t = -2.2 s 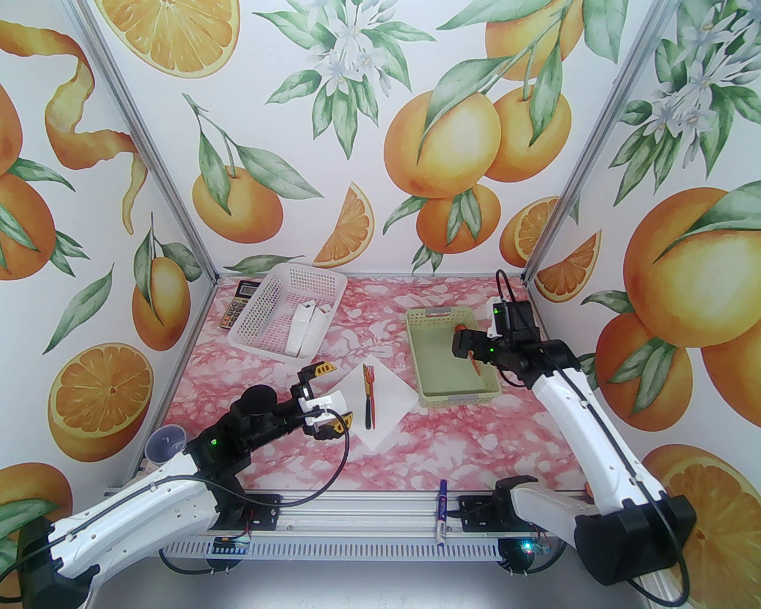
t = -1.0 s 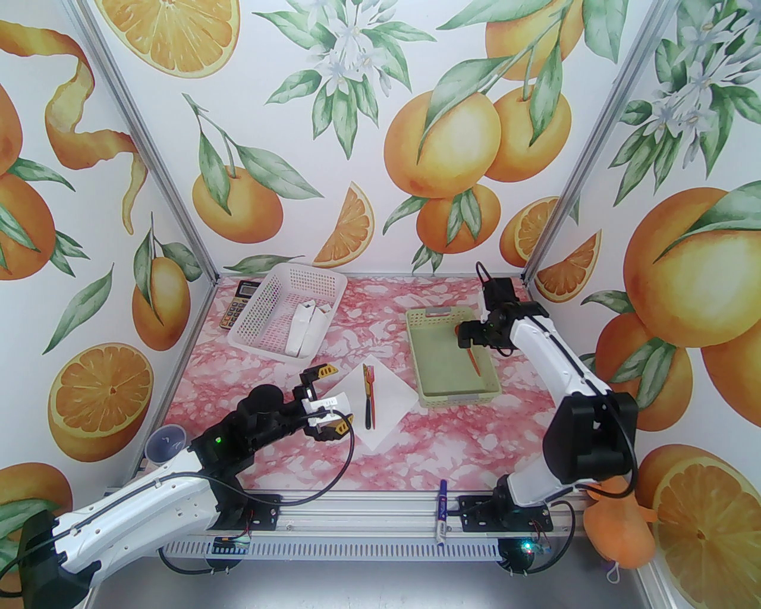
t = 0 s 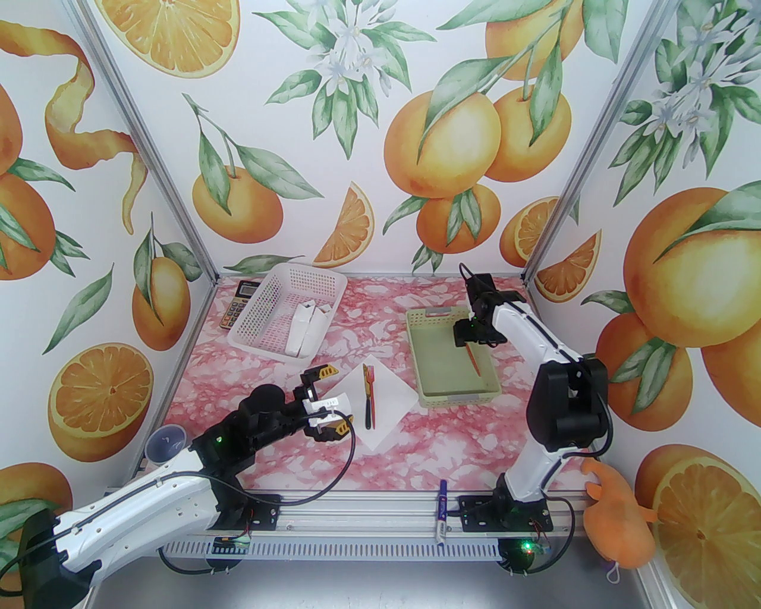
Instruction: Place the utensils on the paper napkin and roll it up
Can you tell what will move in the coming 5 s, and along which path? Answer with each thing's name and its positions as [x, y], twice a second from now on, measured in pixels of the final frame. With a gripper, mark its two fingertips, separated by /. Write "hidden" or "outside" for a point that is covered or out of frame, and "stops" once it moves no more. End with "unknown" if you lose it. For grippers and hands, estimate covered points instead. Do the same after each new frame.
orange plastic spoon: [467, 347] [467, 347] [467, 347] [467, 347] [467, 347] [467, 348] [463, 349] [450, 349] stops
right gripper: [455, 343]/[465, 328] [450, 346]/[461, 332] [450, 349]/[463, 338] [452, 349]/[466, 340] [453, 351]/[467, 341] [453, 352]/[467, 343] [452, 353]/[466, 344] [446, 351]/[459, 344] stops

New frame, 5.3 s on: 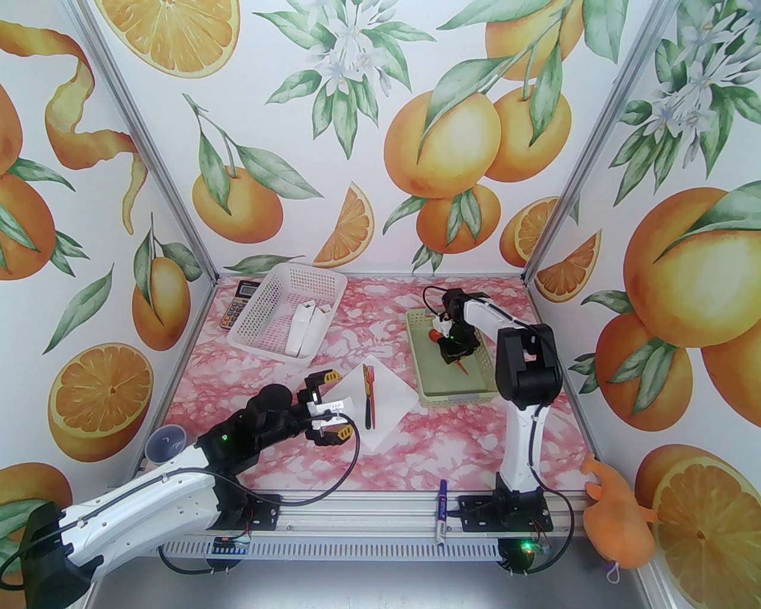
orange plastic spoon: [447, 350] [446, 350] [447, 351] [450, 342] [442, 332] [417, 337] [393, 352] [386, 367] [381, 378] [379, 383] [377, 389]
right gripper: [445, 356]/[455, 350] [446, 355]/[452, 351] [446, 354]/[452, 352] [449, 347]/[455, 344] [441, 340]/[446, 337] [416, 348]/[420, 344] [392, 362]/[397, 359] [384, 375]/[390, 372] [379, 385]/[384, 382] [377, 389]/[382, 387] [375, 394]/[381, 391]

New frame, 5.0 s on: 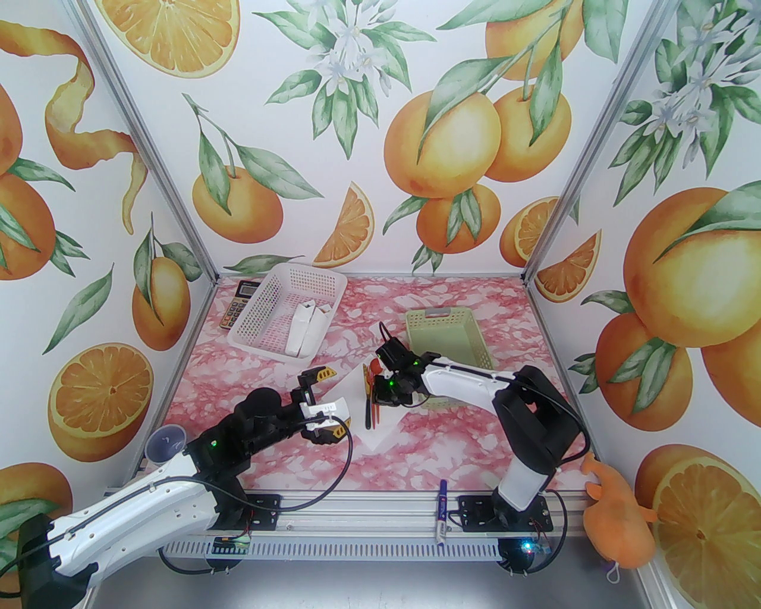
left gripper: [335, 371]/[348, 427] [335, 372]/[348, 429] [336, 372]/[348, 430] [337, 373]/[348, 431] [337, 373]/[348, 431] [337, 373]/[348, 431] [342, 380]/[353, 438] [349, 389]/[358, 446] [356, 398]/[364, 455] [362, 409]/[364, 463] [367, 420]/[363, 470]
right gripper: [375, 394]/[380, 391] [375, 395]/[380, 393] [374, 397]/[381, 394] [373, 398]/[383, 394] [375, 396]/[384, 389] [395, 390]/[401, 381] [408, 387]/[414, 378] [419, 385]/[424, 376] [429, 383]/[434, 374] [436, 389]/[441, 379] [441, 396]/[446, 387]

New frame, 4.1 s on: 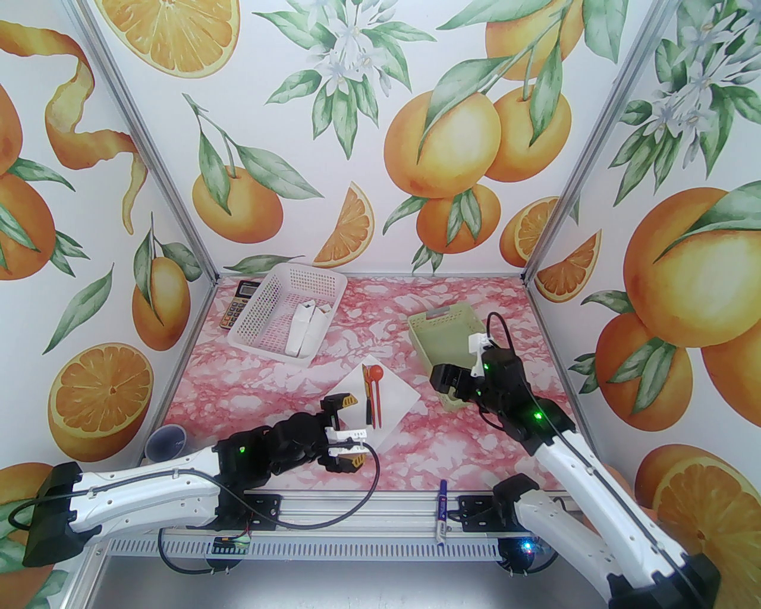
left gripper: [358, 400]/[365, 457] [363, 411]/[364, 464] [368, 421]/[363, 469] [370, 426]/[366, 466] [373, 431]/[369, 462] [375, 436]/[371, 459] [375, 442]/[372, 456] [375, 445]/[374, 451] [377, 434]/[376, 440] [375, 423]/[374, 429] [375, 417]/[374, 423]
right gripper: [432, 383]/[436, 373] [437, 390]/[442, 381] [441, 396]/[446, 387] [441, 397]/[446, 387] [441, 397]/[446, 387] [441, 397]/[446, 388] [441, 398]/[446, 388] [441, 399]/[446, 390] [439, 404]/[444, 395] [433, 415]/[436, 406] [418, 425]/[421, 416]

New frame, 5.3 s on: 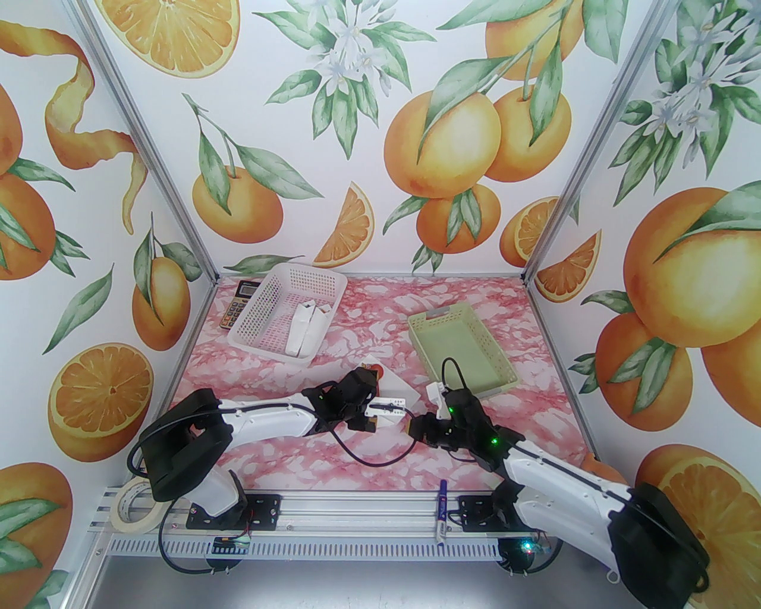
left gripper: [376, 415]/[375, 421] [376, 414]/[375, 420] [377, 413]/[376, 419] [377, 412]/[377, 420] [379, 374]/[383, 412] [344, 376]/[361, 401] [316, 385]/[342, 399] [325, 406]/[338, 414] [333, 418]/[338, 423] [347, 429]/[351, 434] [357, 427]/[360, 432]
right gripper: [405, 429]/[408, 420] [398, 428]/[400, 419] [390, 427]/[392, 417] [388, 425]/[390, 416] stops

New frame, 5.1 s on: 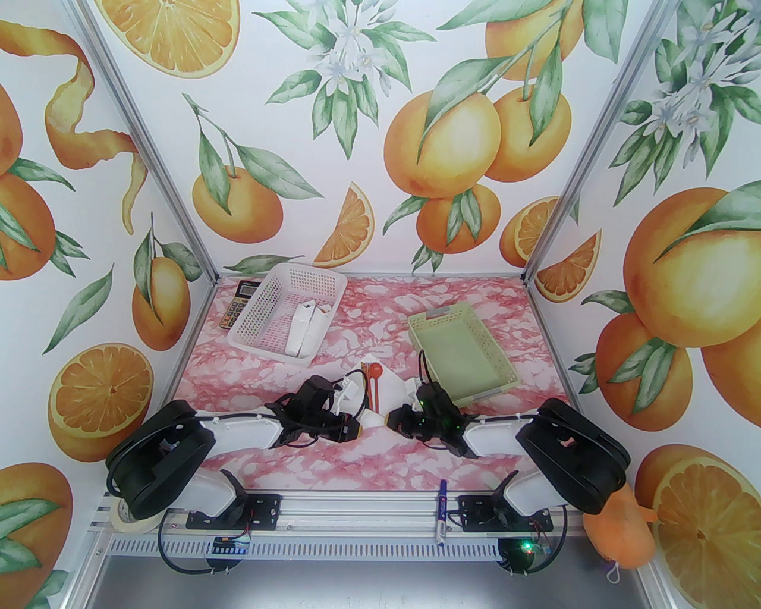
left gripper: [359, 426]/[361, 431] [360, 421]/[362, 426] [361, 418]/[364, 423] [362, 416]/[365, 421] [363, 415]/[365, 420] [363, 415]/[366, 420] [365, 414]/[368, 420] [367, 413]/[371, 421] [364, 414]/[369, 423] [365, 415]/[367, 420] [367, 412]/[369, 417]

